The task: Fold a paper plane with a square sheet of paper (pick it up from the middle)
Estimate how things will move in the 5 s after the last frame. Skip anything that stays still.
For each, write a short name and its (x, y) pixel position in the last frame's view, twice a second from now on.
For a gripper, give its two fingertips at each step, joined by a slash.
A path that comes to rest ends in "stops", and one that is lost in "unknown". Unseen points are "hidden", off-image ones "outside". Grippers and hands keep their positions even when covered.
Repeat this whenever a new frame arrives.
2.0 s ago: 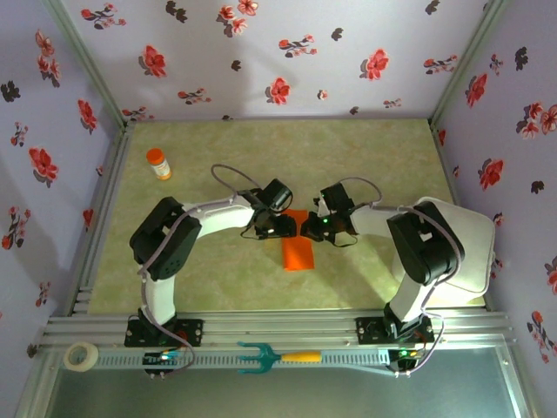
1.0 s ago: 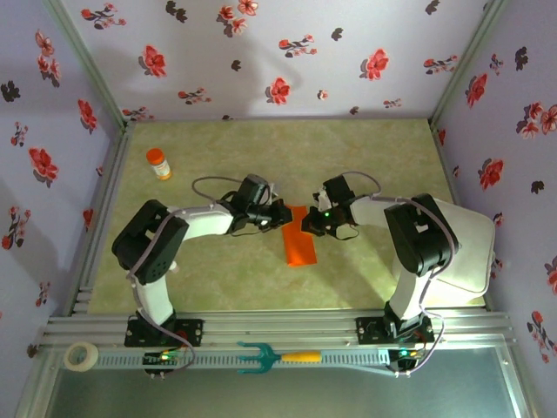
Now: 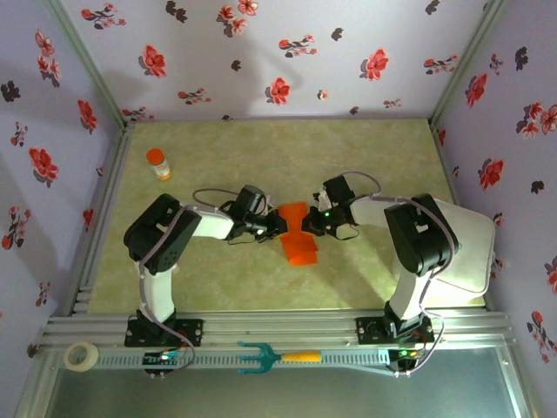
robot's left gripper: (288, 231)/(288, 231) (286, 221)/(286, 221) (284, 222)/(285, 222) (283, 217)/(283, 217) (278, 213)/(279, 213) (275, 207)/(275, 207) (271, 204)/(272, 203) (288, 226)/(289, 226) (290, 232)/(291, 231) (288, 240)/(288, 239) (286, 240)/(287, 239)

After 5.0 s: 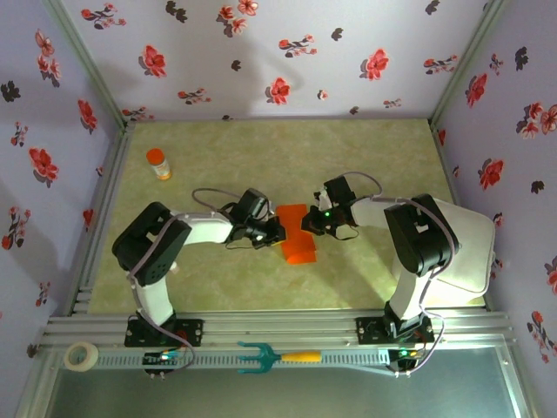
robot's left gripper: (286, 239)/(287, 239) (290, 247)/(291, 246) (289, 248)/(290, 248) (294, 250)/(294, 250) (290, 257)/(291, 257) (290, 266)/(291, 266) (290, 255)/(291, 255) (290, 246)/(290, 246) (287, 244)/(288, 244) (285, 233)/(285, 233) (288, 215)/(288, 214)

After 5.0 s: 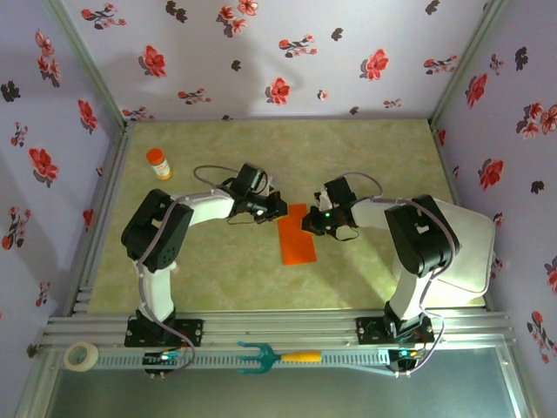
robot's left gripper: (288, 214)/(288, 214) (281, 213)/(282, 212) (276, 204)/(276, 204) (282, 198)/(283, 198) (291, 210)/(291, 210) stops
robot's right gripper: (303, 229)/(303, 229) (303, 229)/(303, 229) (303, 229)/(303, 229) (304, 222)/(311, 226) (313, 241)/(321, 247) (310, 247)/(319, 254) (308, 252)/(317, 259) stops

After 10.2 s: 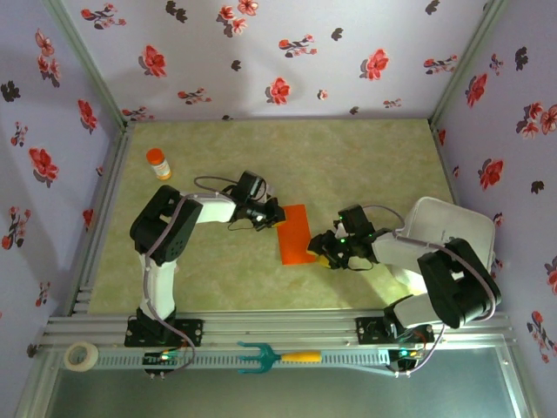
robot's left gripper: (285, 221)/(286, 221) (285, 221)/(286, 221) (286, 221)/(286, 220) (286, 220)/(288, 219) (275, 203)/(283, 200) (279, 217)/(289, 218) (302, 245)/(312, 258) (303, 239)/(313, 254) (303, 240)/(309, 251) (304, 245)/(305, 246) (301, 235)/(301, 235)
robot's right gripper: (308, 251)/(317, 259) (306, 244)/(314, 252) (303, 234)/(310, 241) (304, 234)/(307, 238) (305, 230)/(306, 230) (304, 226)/(306, 229) (303, 226)/(305, 228) (303, 225)/(305, 228) (303, 225)/(305, 229) (304, 225)/(307, 229) (317, 218)/(322, 224)

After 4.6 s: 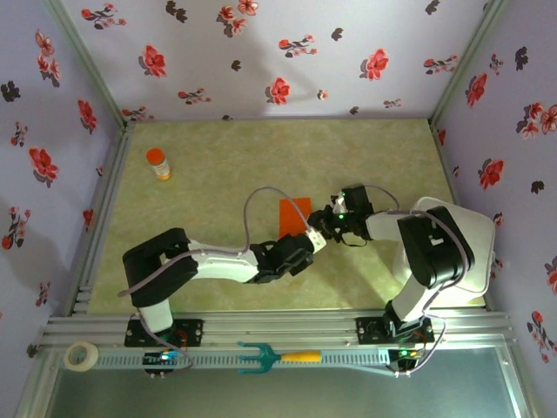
robot's left gripper: (304, 245)/(304, 245) (301, 236)/(302, 236) (302, 237)/(303, 237) (297, 239)/(299, 240) (296, 240)/(296, 240) (297, 237)/(297, 238) (299, 235)/(300, 236) stops
robot's right gripper: (306, 224)/(309, 229) (319, 221)/(324, 226) (309, 242)/(309, 242) (305, 235)/(306, 236) (307, 236)/(307, 237) (306, 247)/(306, 248) (314, 248)/(315, 248) (308, 238)/(308, 238) (306, 237)/(307, 237) stops

